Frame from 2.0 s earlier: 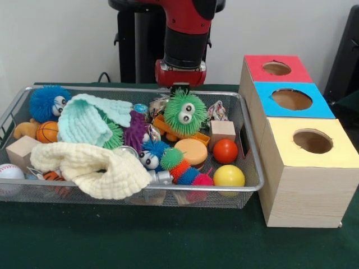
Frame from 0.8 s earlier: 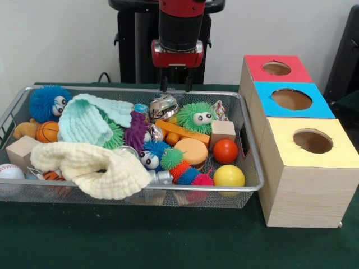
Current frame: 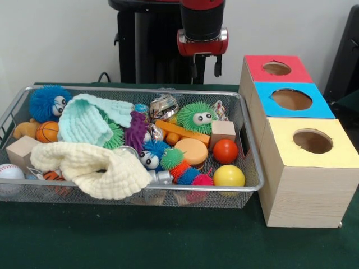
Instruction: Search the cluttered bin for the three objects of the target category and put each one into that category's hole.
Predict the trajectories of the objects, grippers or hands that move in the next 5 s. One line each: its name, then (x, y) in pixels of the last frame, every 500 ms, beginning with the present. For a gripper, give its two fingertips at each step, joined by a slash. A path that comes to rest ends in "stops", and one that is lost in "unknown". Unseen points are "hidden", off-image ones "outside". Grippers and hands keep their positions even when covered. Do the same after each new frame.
multicolored fabric scrunchie: (218, 114) (218, 114) (218, 114) (219, 114) (219, 114) (220, 114) (221, 114) (224, 100) (231, 90) (240, 101) (259, 104)
gripper: (213, 76)/(196, 78) (213, 96)/(196, 97) (218, 100)/(202, 101) (231, 102)/(214, 102) (230, 106)/(213, 106) (224, 115)/(210, 115) (215, 117)/(215, 117) (220, 93)/(220, 93) (229, 77)/(229, 77) (234, 94)/(234, 94) (247, 97)/(247, 97)

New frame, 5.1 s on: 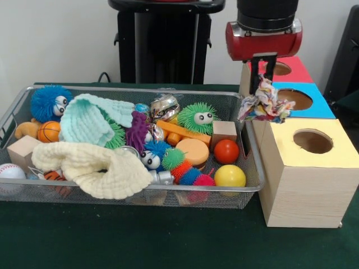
multicolored fabric scrunchie: (266, 103) (300, 99) (298, 111) (293, 125) (307, 122) (317, 119) (312, 127) (311, 137) stops
gripper: (250, 96)/(250, 96) (287, 91)/(287, 91) (292, 98)/(292, 98) (280, 122)/(280, 122) (303, 114)/(303, 114) (318, 111)/(318, 111) (308, 120)/(308, 120) (306, 131)/(306, 131) (302, 137)/(302, 137) (303, 143)/(303, 143) (318, 145)/(298, 144)

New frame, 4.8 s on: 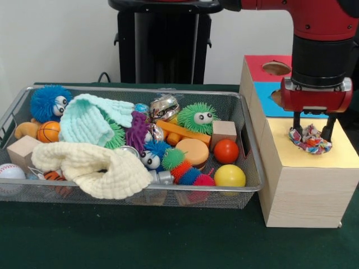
gripper: (318, 144)/(298, 144) (319, 145)/(298, 144) (319, 145)/(299, 144) (304, 142)/(304, 142) (305, 140)/(305, 140) (324, 139)/(300, 138) (324, 139)/(299, 138) (316, 133)/(307, 132) (313, 131)/(313, 131) (326, 132)/(300, 130) (327, 122)/(301, 121)

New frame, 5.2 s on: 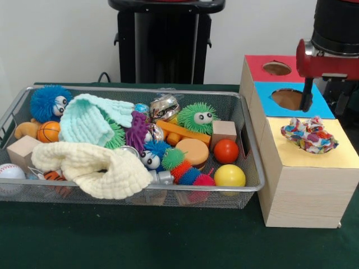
gripper: (333, 109)/(307, 108) (354, 83)/(326, 82) (348, 72)/(317, 72) (316, 78)/(286, 75) (299, 77)/(299, 77) (305, 76)/(305, 76) (305, 80)/(305, 80) (308, 94)/(308, 94) (307, 98)/(307, 98) (298, 104)/(298, 104) (290, 111)/(290, 111)

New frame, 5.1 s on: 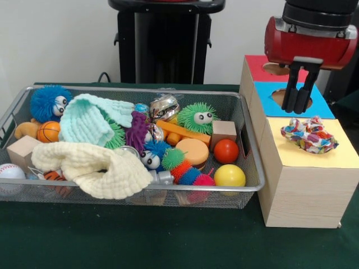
gripper: (290, 111)/(290, 111) (289, 112)/(289, 112) (292, 112)/(292, 112) (298, 116)/(298, 116) (297, 126)/(297, 126) (294, 133)/(294, 133) (313, 134)/(313, 134) (311, 133)/(311, 133) (303, 135)/(303, 135) (301, 136)/(301, 136) (295, 140)/(295, 140)

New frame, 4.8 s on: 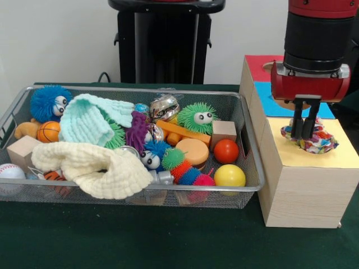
gripper: (298, 138)/(298, 138) (294, 144)/(294, 144) (307, 145)/(307, 145) (308, 146)/(308, 146) (303, 149)/(303, 149) (303, 150)/(303, 150) (304, 150)/(304, 150) (307, 148)/(307, 148) (306, 144)/(306, 144) (302, 151)/(302, 151) (298, 171)/(298, 171)

